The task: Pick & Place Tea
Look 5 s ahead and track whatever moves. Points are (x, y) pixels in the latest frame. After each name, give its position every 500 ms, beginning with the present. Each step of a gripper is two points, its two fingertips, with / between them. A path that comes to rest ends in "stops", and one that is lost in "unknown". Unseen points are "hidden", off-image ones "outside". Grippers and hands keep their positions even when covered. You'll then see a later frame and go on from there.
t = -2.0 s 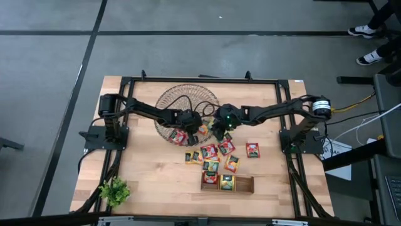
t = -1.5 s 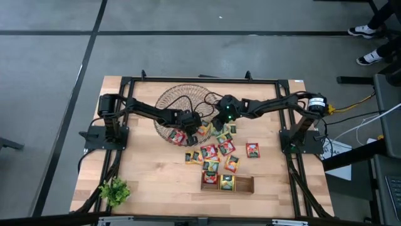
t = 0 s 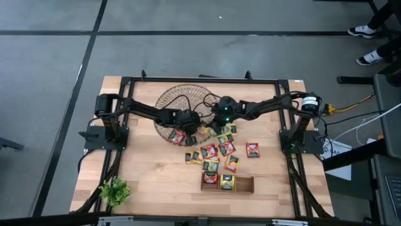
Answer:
orange tea packet: (202, 131) (212, 134) (223, 143) (235, 160) (244, 174) (245, 177) stops
robot's right gripper: (207, 126)/(207, 126) (215, 125)/(215, 125) (231, 141)/(231, 140) (244, 163)/(244, 163) (250, 170)/(250, 170) (248, 174)/(248, 174) (249, 173)/(249, 173) (248, 174)/(248, 172) (248, 175)/(248, 171) (247, 175)/(248, 171) (246, 175)/(246, 175)

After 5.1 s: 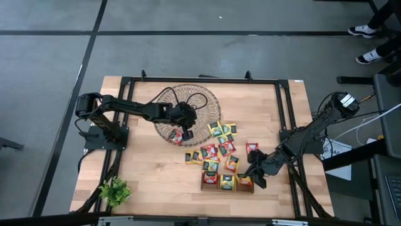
robot's left gripper: (195, 123)/(196, 124) (195, 123)/(196, 124) (195, 122)/(196, 124) (196, 122)/(196, 124) (196, 123)/(196, 124) (196, 125)/(196, 126) (195, 142)/(195, 143) (193, 150)/(193, 151) (193, 148)/(194, 150) (194, 145)/(194, 146) (201, 133)/(201, 134)
robot's right gripper: (245, 175)/(245, 175) (246, 177)/(246, 177) (248, 175)/(248, 175) (247, 174)/(247, 173) (245, 171)/(245, 168) (233, 154)/(233, 151) (225, 144)/(226, 142) (213, 157)/(212, 157) (209, 155)/(209, 155) (209, 142)/(209, 142) (217, 136)/(217, 136)

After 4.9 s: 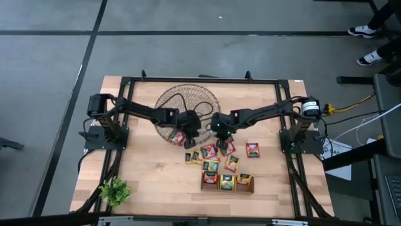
yellow-green tea packet: (215, 129) (214, 129) (212, 130) (210, 130) (210, 130) (208, 130) (204, 130) (200, 129) (199, 128) (198, 126) (206, 138)
robot's left gripper: (199, 135)/(200, 136) (205, 129)/(205, 130) (208, 128)/(208, 130) (204, 128)/(204, 130) (202, 132)/(205, 135) (204, 132)/(204, 133) (198, 131)/(198, 131) (188, 127)/(188, 127) (190, 128)/(190, 128) (192, 128)/(192, 128) (189, 129)/(189, 130)
robot's right gripper: (217, 137)/(217, 137) (219, 132)/(219, 132) (215, 133)/(215, 133) (215, 133)/(215, 133) (213, 133)/(213, 133) (212, 134)/(213, 133) (210, 132)/(211, 130) (199, 131)/(200, 125) (197, 128)/(197, 122) (197, 125)/(197, 124) (201, 128)/(201, 128)

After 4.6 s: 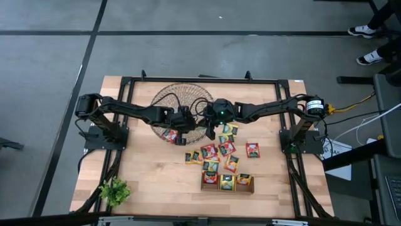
yellow-green tea packet: (198, 126) (208, 141) (217, 155) (223, 170) (225, 179) (226, 182) stops
robot's right gripper: (197, 124)/(197, 124) (202, 130)/(202, 130) (216, 151)/(216, 151) (225, 167)/(225, 167) (228, 175)/(228, 175) (226, 177)/(226, 177) (224, 176)/(225, 175) (223, 176)/(224, 174) (228, 174)/(231, 169) (232, 179)/(234, 174) (229, 178)/(231, 173)

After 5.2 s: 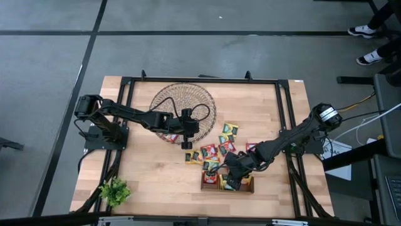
red tea packet: (226, 148) (226, 148) (226, 148) (226, 148) (226, 148) (226, 148) (226, 148) (225, 147) (223, 147) (219, 145) (210, 140)
yellow-green tea packet: (226, 138) (226, 138) (226, 138) (226, 138) (226, 138) (226, 138) (226, 138) (226, 138) (224, 138) (221, 136) (213, 132)
robot's left gripper: (199, 129)/(200, 131) (200, 129)/(200, 131) (201, 129)/(201, 130) (202, 129)/(202, 130) (201, 128)/(202, 130) (200, 135)/(200, 136) (199, 135)/(199, 136) (200, 140)/(200, 141) (208, 137)/(208, 137) (206, 134)/(206, 135) (202, 139)/(203, 140)
robot's right gripper: (228, 179)/(230, 175) (229, 178)/(230, 178) (229, 175)/(229, 175) (228, 176)/(229, 174) (226, 175)/(229, 169) (226, 155)/(228, 150) (224, 151)/(224, 150) (228, 149)/(228, 149) (231, 148)/(231, 148) (222, 145)/(222, 145) (214, 141)/(214, 141)

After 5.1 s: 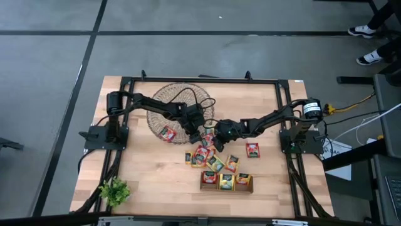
yellow-green tea packet: (211, 131) (211, 131) (210, 130) (210, 129) (209, 128) (208, 127) (206, 127) stops
robot's right gripper: (214, 141)/(214, 141) (213, 138)/(213, 138) (213, 139)/(213, 139) (213, 139)/(213, 139) (211, 136)/(211, 135) (209, 135)/(209, 135) (209, 136)/(209, 135) (205, 139)/(205, 136) (203, 134)/(203, 130) (206, 136)/(207, 132) (209, 137)/(209, 136)

